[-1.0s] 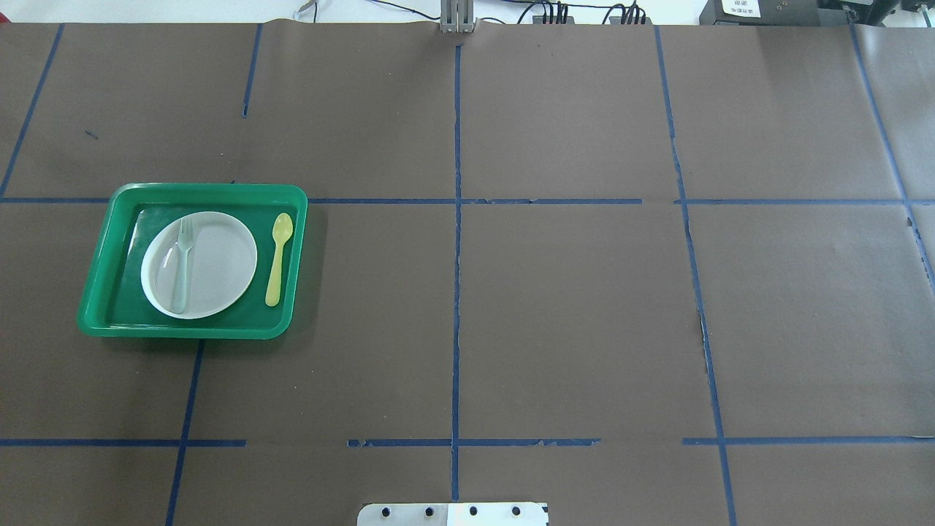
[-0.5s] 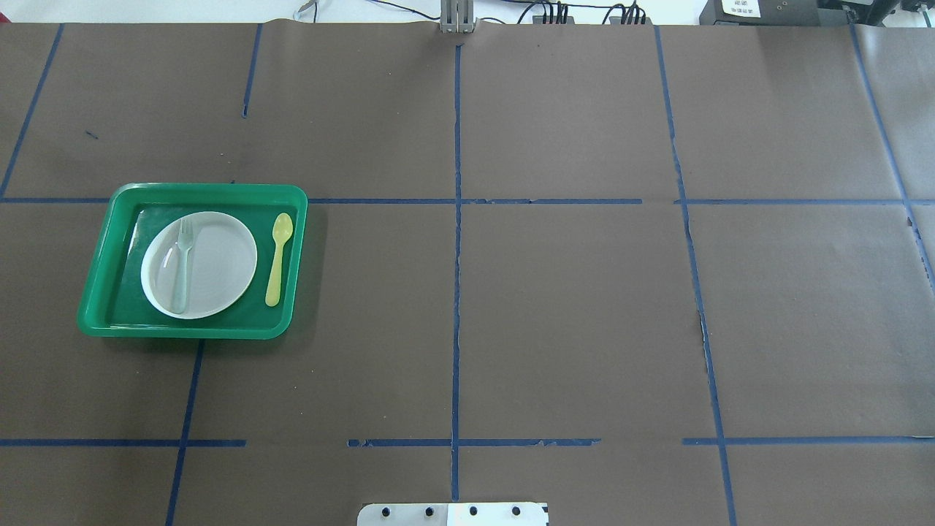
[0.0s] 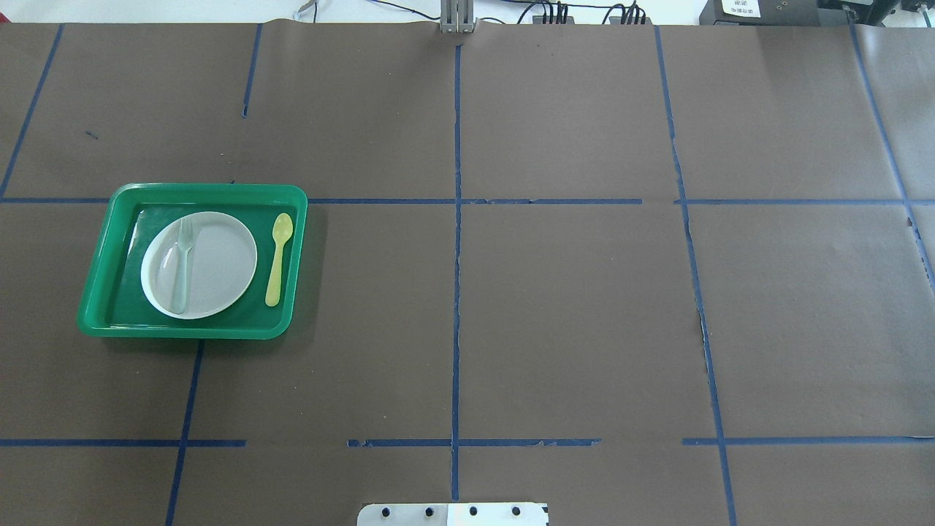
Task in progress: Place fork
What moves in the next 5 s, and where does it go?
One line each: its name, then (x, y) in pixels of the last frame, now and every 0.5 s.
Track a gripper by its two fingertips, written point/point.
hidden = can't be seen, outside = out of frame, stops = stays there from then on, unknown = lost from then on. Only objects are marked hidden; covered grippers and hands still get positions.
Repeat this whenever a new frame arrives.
pale green plastic fork: (183, 264) (183, 264) (183, 264) (183, 264) (183, 264) (182, 263) (181, 262) (147, 252) (120, 250) (120, 255) (126, 259)
robot's left gripper: outside outside/(5, 214) (91, 235)/(146, 238) (144, 269)/(195, 267) (157, 282)/(201, 281) (175, 285)/(191, 285) (176, 283)/(188, 283) (139, 269)/(150, 270) (110, 268)/(121, 268) (107, 271)/(121, 272) (56, 246)/(105, 249)

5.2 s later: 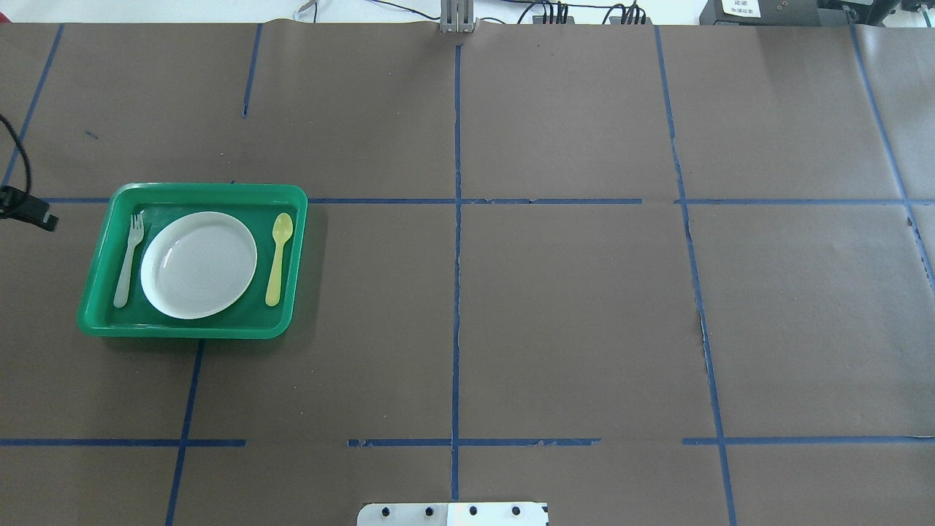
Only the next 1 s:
robot's left gripper: outside/(50, 226) outside outside

